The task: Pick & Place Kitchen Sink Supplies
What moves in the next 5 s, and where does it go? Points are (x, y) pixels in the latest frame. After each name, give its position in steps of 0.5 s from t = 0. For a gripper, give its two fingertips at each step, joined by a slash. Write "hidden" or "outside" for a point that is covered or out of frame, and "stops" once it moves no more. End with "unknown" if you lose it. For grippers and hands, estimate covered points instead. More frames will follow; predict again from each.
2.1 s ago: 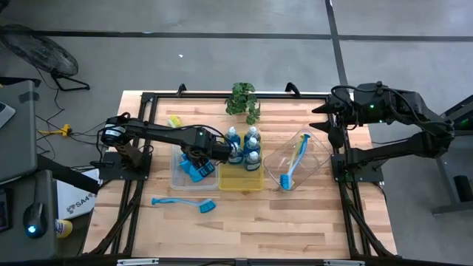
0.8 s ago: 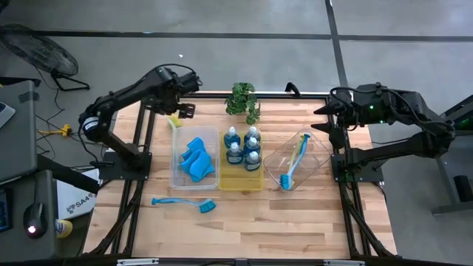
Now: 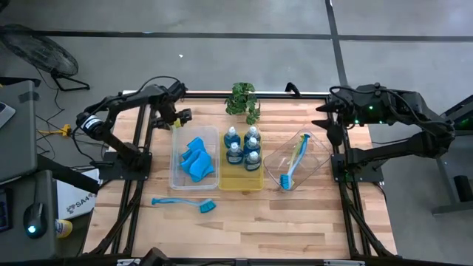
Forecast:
yellow dish brush: (174, 133) (174, 134) (173, 134) (173, 134) (171, 121) (179, 81) (209, 67) (230, 71) (240, 83) stops
robot's left gripper: (170, 128)/(182, 126) (169, 132)/(181, 129) (170, 131)/(176, 130) (171, 130)/(174, 130) (170, 112)/(173, 112) (180, 75)/(183, 75) (213, 47)/(214, 48) (239, 62)/(239, 64) (246, 76)/(246, 79) stops
robot's right gripper: (310, 122)/(314, 111) (311, 119)/(316, 108) (311, 119)/(316, 107) (311, 118)/(316, 107) (310, 113)/(317, 103) (302, 106)/(309, 96) (271, 96)/(278, 85) (248, 88)/(254, 77) (237, 89)/(242, 78) (238, 89)/(240, 83) (238, 88)/(238, 86)

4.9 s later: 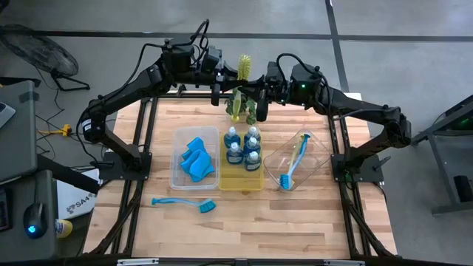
yellow dish brush: (240, 86) (240, 86) (240, 86) (240, 86) (240, 87) (248, 83) (268, 79) (297, 103) (302, 126) (301, 138) (301, 144)
robot's left gripper: (247, 77)/(247, 80) (247, 78)/(247, 81) (247, 78)/(247, 81) (247, 78)/(247, 81) (247, 78)/(247, 81) (246, 74)/(247, 85) (225, 64)/(231, 78) (215, 83)/(222, 94) (217, 96)/(224, 108) (209, 107)/(212, 118) (200, 121)/(199, 131)
robot's right gripper: (238, 87)/(239, 86) (237, 89)/(238, 87) (236, 90)/(239, 82) (230, 93)/(231, 88) (231, 90)/(232, 88) (232, 87)/(233, 86) (258, 82)/(259, 81) (292, 110)/(292, 108) (302, 124)/(302, 122) (303, 133)/(302, 132) (297, 143)/(295, 142)

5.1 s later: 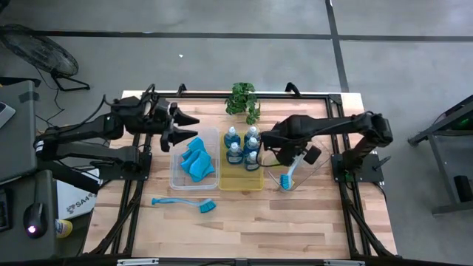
yellow dish brush: (301, 145) (302, 145) (299, 149) (294, 154) (292, 156) stops
robot's left gripper: (199, 121)/(197, 132) (199, 128)/(195, 139) (199, 129)/(195, 141) (199, 129)/(195, 141) (199, 129)/(195, 141) (199, 129)/(195, 141) (199, 130)/(195, 142) (193, 142)/(190, 152) (167, 148)/(167, 156) (153, 160)/(157, 167) (157, 162)/(160, 169)
robot's right gripper: (296, 145)/(295, 145) (305, 151)/(304, 150) (306, 150)/(304, 150) (296, 155)/(294, 155) (296, 156)/(293, 154) (298, 156)/(293, 151) (299, 161)/(299, 151) (285, 162)/(288, 152) (298, 171)/(302, 162) (296, 176)/(300, 166) (296, 175)/(301, 165)

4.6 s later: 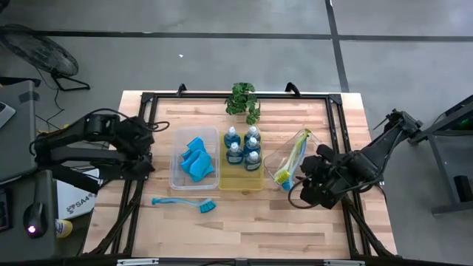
blue dish brush: (188, 203) (188, 203) (188, 203) (188, 203) (188, 203) (188, 203) (189, 197) (191, 222) (206, 202) (222, 175) (239, 153)
robot's left gripper: (151, 162)/(155, 170) (166, 160)/(168, 167) (172, 191)/(174, 203) (158, 195)/(162, 209) (159, 196)/(163, 209) (158, 196)/(160, 208) (157, 205)/(158, 207) (157, 229)/(157, 231) (178, 236)/(178, 238) (214, 195)/(214, 198) (235, 176)/(235, 179)
robot's right gripper: (296, 176)/(300, 166) (296, 174)/(300, 164) (298, 171)/(302, 161) (296, 176)/(299, 165) (297, 185)/(299, 175) (298, 188)/(299, 177) (298, 188)/(300, 178) (302, 185)/(303, 175) (301, 185)/(302, 174) (288, 183)/(288, 170) (268, 176)/(271, 163)

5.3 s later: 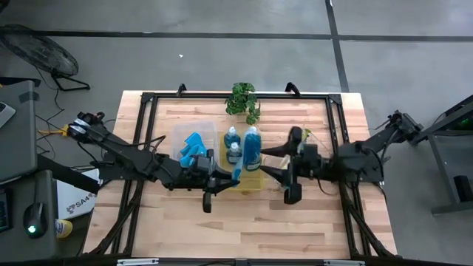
blue dish brush: (247, 153) (249, 151) (248, 149) (249, 147) (258, 137) (273, 132) (284, 134) (289, 138) (295, 145) (298, 152) (301, 162)
robot's left gripper: (239, 178)/(240, 181) (243, 175)/(243, 178) (244, 173)/(244, 176) (244, 173)/(244, 177) (244, 169)/(243, 183) (222, 155)/(222, 170) (198, 139)/(197, 153) (198, 144)/(198, 157) (199, 145)/(200, 157) stops
robot's right gripper: (259, 165)/(261, 151) (237, 169)/(236, 156) (235, 165)/(235, 159) (235, 163)/(235, 158) (241, 156)/(241, 151) (272, 139)/(272, 134) (287, 136)/(288, 132) (304, 133)/(304, 129) (312, 133)/(310, 130) (316, 142)/(314, 139) (319, 146)/(317, 143)

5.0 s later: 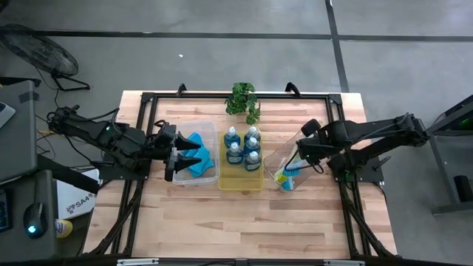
robot's left gripper: (201, 146)/(202, 159) (201, 146)/(202, 159) (201, 146)/(202, 159) (201, 147)/(202, 160) (201, 148)/(201, 161) (201, 148)/(201, 161) (201, 146)/(201, 160) (192, 138)/(191, 153) (178, 132)/(177, 147) (170, 125)/(171, 138) (169, 127)/(170, 138)
robot's right gripper: (319, 146)/(317, 143) (317, 145)/(315, 143) (320, 143)/(318, 141) (316, 147)/(313, 145) (309, 151)/(307, 148) (309, 153)/(305, 146) (307, 161)/(308, 153) (296, 157)/(299, 152) (301, 136)/(303, 131) (296, 137)/(297, 130) (317, 133)/(315, 127)

